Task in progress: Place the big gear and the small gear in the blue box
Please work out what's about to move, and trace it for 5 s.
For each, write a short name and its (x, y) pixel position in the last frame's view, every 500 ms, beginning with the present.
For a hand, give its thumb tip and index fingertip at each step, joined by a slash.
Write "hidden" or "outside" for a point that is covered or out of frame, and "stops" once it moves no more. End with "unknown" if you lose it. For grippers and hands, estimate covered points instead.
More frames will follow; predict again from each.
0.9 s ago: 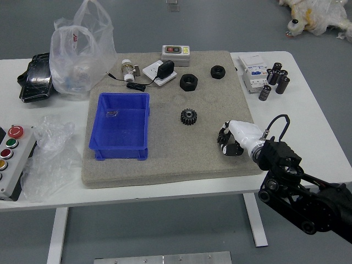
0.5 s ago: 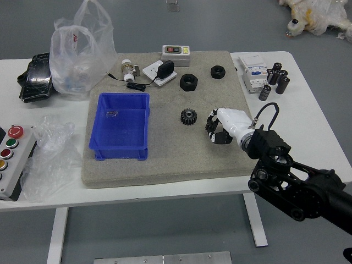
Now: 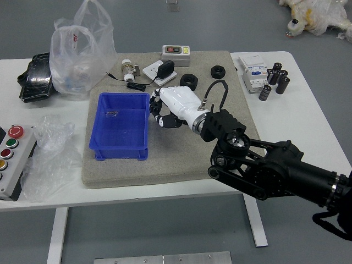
small black gear: (156, 108) (127, 128) (130, 145) (129, 146) (129, 146) (129, 146) (129, 146) (129, 146) (129, 146) (123, 145) (118, 141)
big black gear: hidden (189, 117) (189, 117) (189, 117) (189, 117) (189, 117) (189, 113) (180, 100) (129, 112) (137, 134) (133, 130)
white five-fingered robot hand: (157, 116)/(152, 107) (131, 136)/(123, 127) (126, 142)/(121, 108) (171, 108)/(168, 76) (178, 125)/(181, 95) (184, 126)/(187, 108) (187, 118)/(188, 106) (179, 106)/(181, 96) (133, 120)/(129, 106) (131, 132)/(118, 101) (151, 102)/(146, 73)

